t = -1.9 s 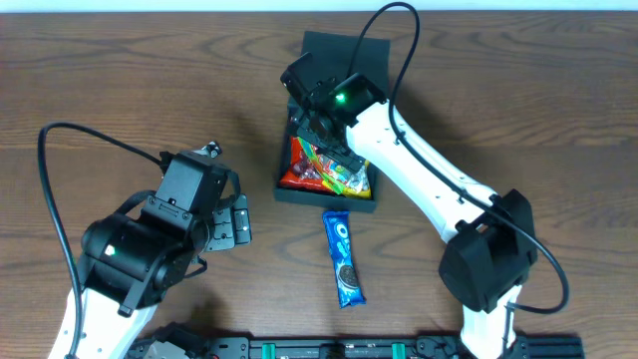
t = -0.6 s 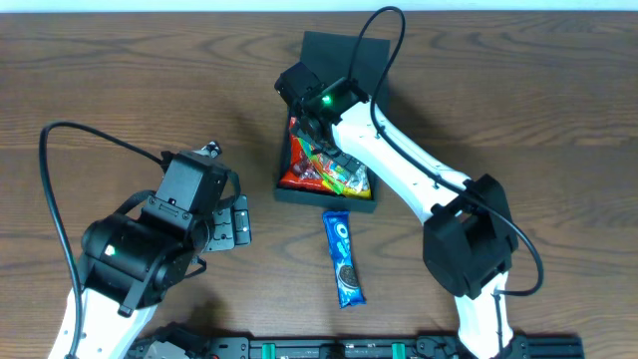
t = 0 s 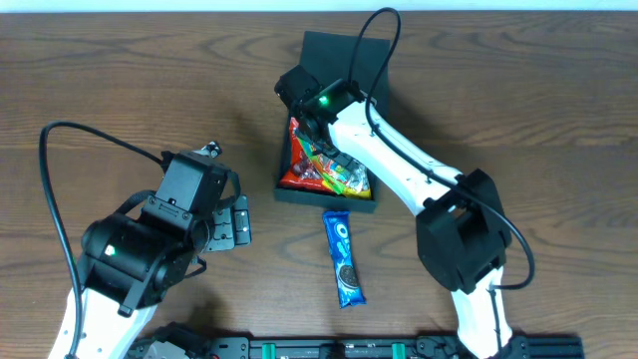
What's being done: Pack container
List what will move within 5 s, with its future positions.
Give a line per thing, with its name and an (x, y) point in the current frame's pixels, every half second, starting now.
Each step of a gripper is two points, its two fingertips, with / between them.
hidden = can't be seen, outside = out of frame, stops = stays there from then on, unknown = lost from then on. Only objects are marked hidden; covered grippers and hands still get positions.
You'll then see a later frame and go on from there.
robot's right gripper: (323, 135)/(354, 156) (340, 146)/(340, 146) (337, 150)/(337, 150) (340, 142)/(340, 142) (348, 151)/(348, 151) (347, 156)/(347, 156) (324, 156)/(373, 157) (322, 145)/(371, 148) (344, 133)/(391, 142) (331, 135)/(377, 144) (336, 122)/(387, 132)

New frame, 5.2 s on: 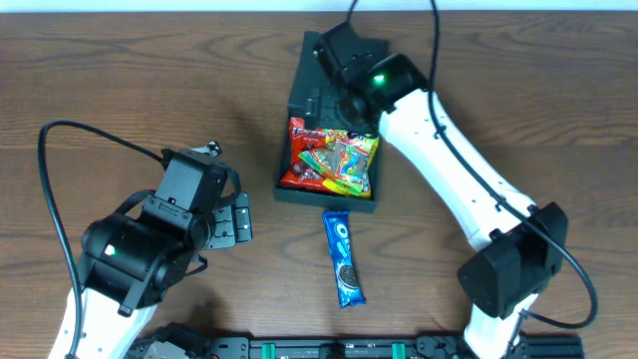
blue Oreo pack: (343, 258) (343, 258) (343, 258) (343, 258) (343, 258) (343, 258) (343, 258) (343, 258) (344, 258) (341, 252) (314, 215)
robot's left gripper: (180, 215)/(238, 209) (180, 215)/(238, 209) (180, 215)/(238, 210) (177, 214)/(236, 208) (186, 228)/(244, 223) (270, 229)/(322, 226) (326, 247)/(372, 244) (321, 254)/(365, 250) (332, 253)/(356, 250) (339, 254)/(343, 254) (324, 252)/(329, 252)
robot's right gripper: (315, 116)/(366, 120) (317, 124)/(365, 126) (318, 122)/(365, 124) (321, 118)/(369, 121) (386, 136)/(447, 143) (442, 201)/(506, 213) (454, 222)/(518, 234) stops

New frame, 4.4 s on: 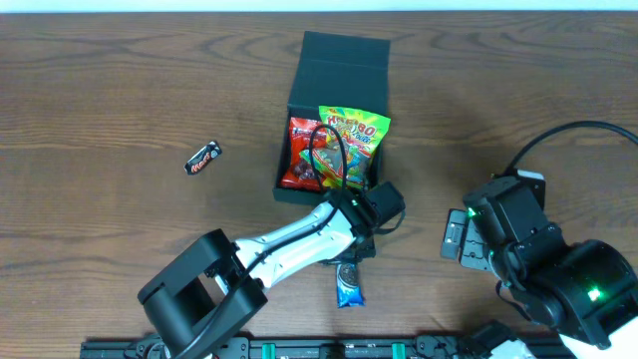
blue Oreo pack: (346, 259) (320, 222) (293, 185) (300, 158) (293, 146) stops
robot's left gripper: (341, 253)/(345, 253) (328, 256)/(332, 255) (288, 185)/(293, 184) (301, 153)/(305, 153) (287, 137)/(290, 137) (287, 140)/(291, 140) (290, 143)/(298, 144) (281, 141)/(305, 142) (204, 134)/(248, 135) (168, 171)/(217, 172) (176, 139)/(222, 156)

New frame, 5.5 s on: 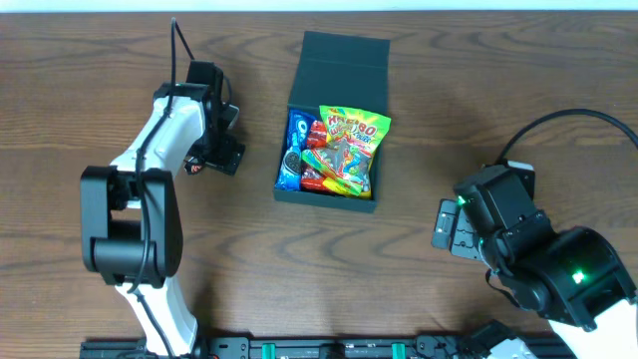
small Mars bar: (202, 158) (202, 158) (206, 160) (210, 162) (216, 168) (245, 133) (272, 127) (296, 131) (316, 134) stops
robot's left gripper: (188, 153)/(228, 168) (192, 154)/(230, 167) (202, 157)/(224, 164) (209, 159)/(217, 162) (216, 165)/(217, 165) (237, 126)/(239, 126) (321, 127)/(322, 128) (320, 139)/(321, 139) (302, 138)/(334, 140) (290, 110)/(338, 110) (237, 60)/(277, 46)

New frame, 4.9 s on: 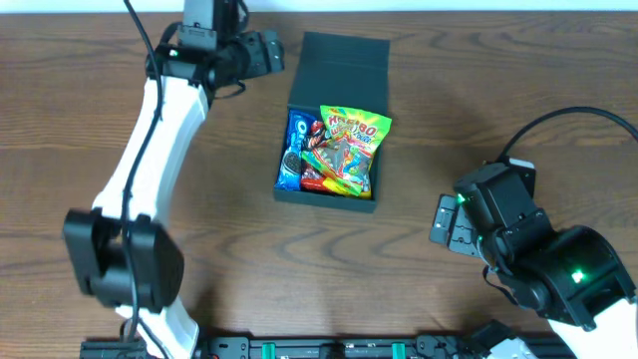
green Haribo candy bag: (349, 147) (349, 147) (349, 147) (354, 149) (367, 161) (380, 175) (379, 177) stops
blue Oreo pack: (295, 150) (295, 150) (295, 150) (299, 146) (311, 155) (324, 168) stops
small Mars bar: (318, 135) (318, 135) (318, 135) (325, 135) (338, 145) (352, 159) (352, 159) hidden hidden hidden hidden
dark box with hinged lid: (333, 123) (333, 123) (334, 122) (344, 119) (357, 134) (372, 153) (365, 169) (360, 181) stops
red snack bag: (311, 157) (311, 157) (311, 157) (316, 155) (328, 164) (341, 177) stops
robot's left gripper: (237, 61)/(281, 50) (265, 92)/(293, 71) (292, 90)/(319, 72) (309, 72)/(331, 65) (323, 62)/(339, 65) (345, 98)/(368, 121) (323, 126)/(350, 148) (312, 118)/(341, 149) (292, 100)/(327, 132) (306, 143)/(339, 177) (288, 158)/(323, 190)
robot's right gripper: (443, 210)/(505, 224) (443, 210)/(505, 224) (443, 210)/(505, 224) (443, 210)/(505, 224) (443, 209)/(504, 223) (443, 207)/(505, 221) (445, 206)/(507, 221) (446, 205)/(508, 220) (429, 187)/(488, 202) (425, 181)/(482, 196) (423, 184)/(481, 199)

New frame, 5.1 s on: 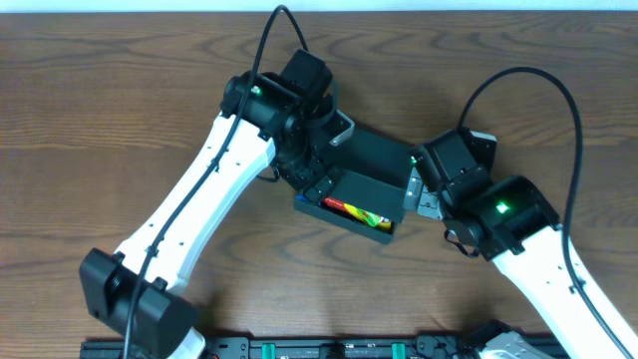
dark box with hinged lid: (359, 181) (358, 183) (357, 184) (357, 183) (357, 184) (356, 188) (354, 192) (354, 191) (355, 190) (356, 187) (357, 184)
robot's left gripper: (290, 160)/(325, 193) (266, 165)/(310, 203) (219, 186)/(270, 214) (219, 205)/(269, 224) (213, 206)/(264, 225) (211, 206)/(263, 223) (213, 201)/(265, 216) (236, 219)/(281, 232) (255, 218)/(296, 231) (263, 206)/(304, 219) (266, 198)/(306, 213)
robot's right gripper: (423, 184)/(480, 199) (420, 188)/(479, 202) (410, 183)/(468, 195) (376, 177)/(430, 183) (349, 196)/(400, 193) (347, 199)/(397, 196) stops

